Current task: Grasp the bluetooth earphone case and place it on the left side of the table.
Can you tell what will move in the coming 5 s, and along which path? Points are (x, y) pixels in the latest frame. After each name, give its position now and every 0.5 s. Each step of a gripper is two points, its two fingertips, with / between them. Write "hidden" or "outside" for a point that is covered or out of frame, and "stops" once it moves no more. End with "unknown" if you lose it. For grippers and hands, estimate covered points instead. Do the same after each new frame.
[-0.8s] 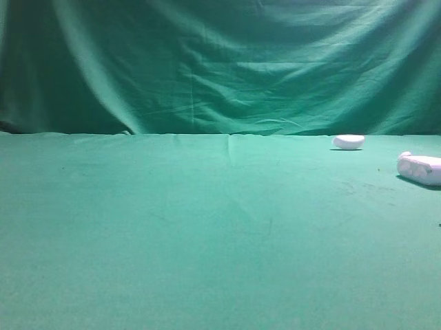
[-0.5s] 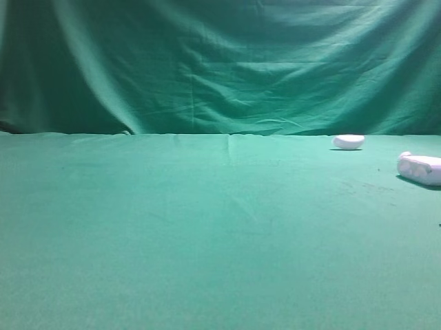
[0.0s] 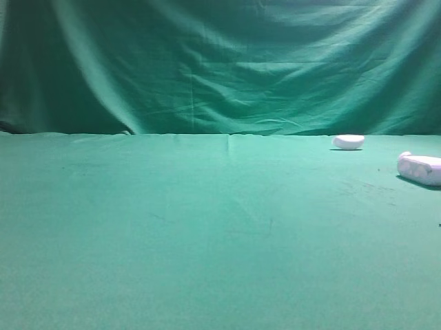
white earphone case: (422, 171) (422, 171) (422, 171) (422, 171) (422, 171) (422, 171) (420, 165) (367, 131) (132, 62) (16, 142) (7, 168)
black robot gripper: outside outside outside outside outside outside (401, 168)/(440, 161) (353, 138)/(389, 131) (112, 65)/(154, 65) (0, 144)/(47, 146) (0, 165)/(47, 167)

